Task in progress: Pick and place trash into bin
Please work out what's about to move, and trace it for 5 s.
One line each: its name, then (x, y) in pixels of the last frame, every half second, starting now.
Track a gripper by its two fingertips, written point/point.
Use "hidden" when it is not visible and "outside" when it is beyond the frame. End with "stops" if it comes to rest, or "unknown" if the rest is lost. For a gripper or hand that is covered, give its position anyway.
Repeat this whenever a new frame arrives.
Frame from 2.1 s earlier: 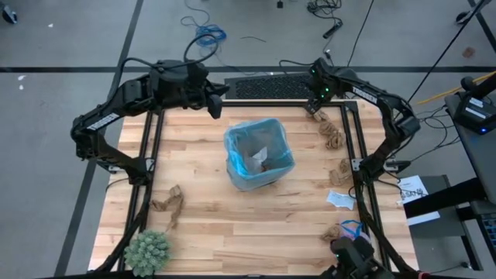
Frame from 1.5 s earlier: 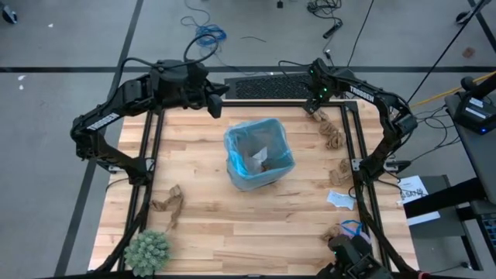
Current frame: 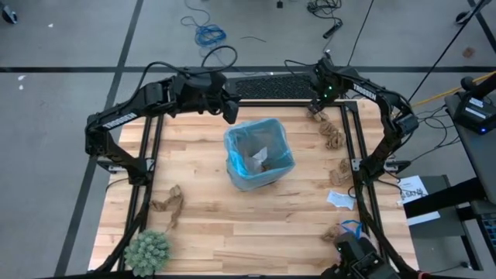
crumpled brown paper: (317, 115) (317, 115) (312, 107) (306, 98) (288, 111) (267, 129) (255, 148) (253, 152) stops
robot's left gripper: (241, 97)/(241, 97) (241, 97)/(241, 97) (239, 96)/(239, 96) (225, 83)/(225, 83) (222, 77)/(222, 77) (221, 76)/(221, 76) (221, 77)/(221, 77) (220, 79)/(220, 79) (221, 80)/(221, 80) stops
robot's right gripper: (315, 109)/(323, 103) (309, 117)/(317, 112) (312, 115)/(312, 114) (307, 99)/(307, 99) (282, 109)/(282, 109) (265, 133)/(265, 131) (267, 132)/(268, 122) (313, 106)/(321, 99) (325, 124)/(335, 117) (323, 132)/(334, 126) (324, 128)/(325, 128)

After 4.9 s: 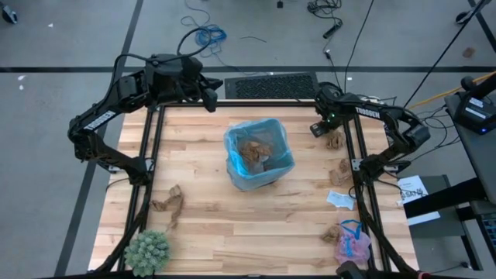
bin with blue liner: (259, 154) (259, 154) (259, 154) (259, 154) (259, 154) (253, 168) (250, 153) stops
crumpled brown paper: (253, 152) (253, 152) (253, 152) (253, 152) (253, 152) (253, 164) (251, 153) stops
crumpled brown paper: (328, 129) (317, 101) (294, 98) (270, 125) (258, 150) (257, 157) (251, 150) stops
robot's left gripper: (222, 82)/(222, 82) (222, 83)/(222, 83) (222, 82)/(222, 82) (218, 73)/(218, 73) stops
robot's right gripper: (323, 130)/(327, 128) (317, 106)/(318, 105) (298, 90)/(298, 90) (269, 127)/(269, 127) (258, 147)/(258, 146) (258, 152)/(258, 147) (253, 150)/(253, 140) (272, 121)/(274, 116) (309, 83)/(310, 82) (333, 112)/(339, 109) (336, 133)/(346, 129)

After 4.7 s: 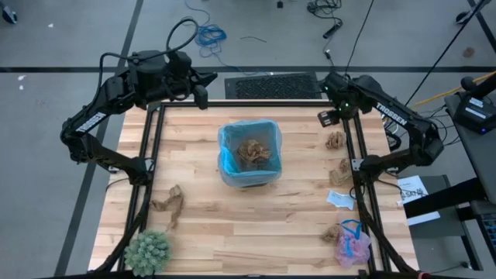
crumpled brown paper: (335, 140) (334, 140) (333, 139) (328, 135) (309, 97) (269, 121) (250, 145) (243, 150) (241, 157) stops
robot's right gripper: (334, 122)/(342, 119) (336, 137)/(347, 134) (330, 139)/(339, 137) (328, 137)/(328, 137) (313, 92)/(313, 92) (269, 117)/(269, 117) (250, 144)/(250, 144) (246, 149)/(246, 147) (245, 141)/(244, 133) (286, 139)/(286, 139) (317, 157)/(317, 157)

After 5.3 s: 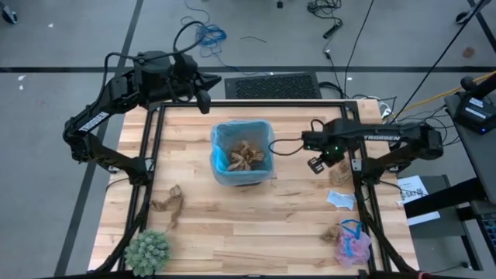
crumpled brown paper: (339, 177) (339, 177) (340, 179) (340, 184) (340, 187) (340, 187) (340, 187) (340, 187) hidden hidden hidden
small brown paper wad: (344, 165) (343, 167) (343, 171) (341, 176) (340, 179) (340, 179) (340, 179) (340, 179) hidden hidden hidden
robot's right gripper: (329, 164)/(329, 164) (342, 160)/(342, 160) (343, 166)/(343, 166) (313, 176)/(313, 176) (329, 170)/(333, 168) (330, 176)/(340, 170) (324, 176)/(336, 177) (337, 181)/(348, 185) (332, 178)/(343, 183) (321, 178)/(321, 178) (296, 163)/(296, 163)

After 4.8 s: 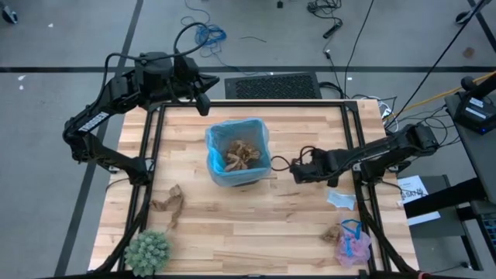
bin with blue liner: (238, 152) (237, 152) (236, 153) (235, 153) (241, 152) (265, 147) (257, 145) (238, 140) stops
crumpled brown paper: (243, 154) (241, 155) (240, 156) (239, 157) (244, 156) (266, 152) (257, 151) (239, 147) stops
crumpled brown paper: (244, 151) (243, 152) (241, 153) (240, 154) (246, 153) (269, 149) (259, 148) (241, 143) stops
crumpled brown paper: (236, 159) (234, 160) (232, 161) (231, 161) (238, 160) (264, 155) (253, 153) (233, 149) (229, 148) stops
crumpled brown paper: hidden hidden hidden (240, 148) (252, 158) (276, 158) (268, 158) (243, 153) (238, 152) stops
robot's left gripper: (219, 79)/(219, 79) (218, 79)/(218, 79) (218, 73)/(218, 73) (214, 67)/(214, 67) (214, 68)/(214, 68) (214, 68)/(214, 68) (214, 67)/(214, 67) (214, 67)/(214, 67) (214, 68)/(214, 68) stops
robot's right gripper: (305, 174)/(305, 174) (287, 138)/(287, 138) (253, 123)/(253, 123) (235, 142)/(236, 141) (242, 139)/(247, 133) (292, 130)/(302, 125) (275, 128)/(284, 123) (287, 114)/(297, 109) (312, 144)/(321, 139) (324, 164)/(334, 160) (325, 169)/(332, 166)

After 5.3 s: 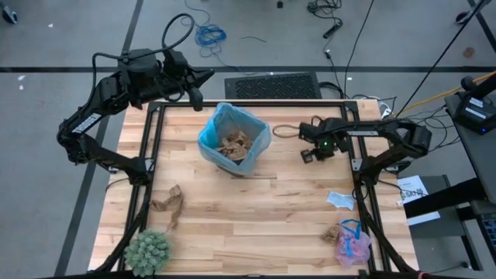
small brown paper wad: (321, 157) (303, 98) (269, 105) (242, 113) (239, 122) (236, 132) (235, 138) stops
pale blue wrapper: (340, 200) (340, 200) (340, 200) (340, 200) (340, 200) (340, 200) (341, 200) (342, 201) (320, 195) (305, 191) (300, 191)
robot's left gripper: (214, 71)/(214, 71) (214, 71)/(214, 71) (214, 68)/(214, 68) (214, 68)/(214, 68) (214, 68)/(214, 68) (214, 68)/(214, 68) (215, 71)/(215, 71) (214, 72)/(214, 72) (214, 77)/(214, 77) (216, 84)/(216, 84) (220, 95)/(220, 95)
robot's right gripper: (320, 159)/(320, 159) (300, 101)/(301, 101) (260, 94)/(260, 94) (238, 116)/(240, 113) (250, 133)/(254, 124) (296, 164)/(301, 158) (333, 191)/(333, 191) (338, 203)/(338, 203) (309, 200)/(309, 200) (291, 188)/(291, 188) (311, 191)/(314, 182)

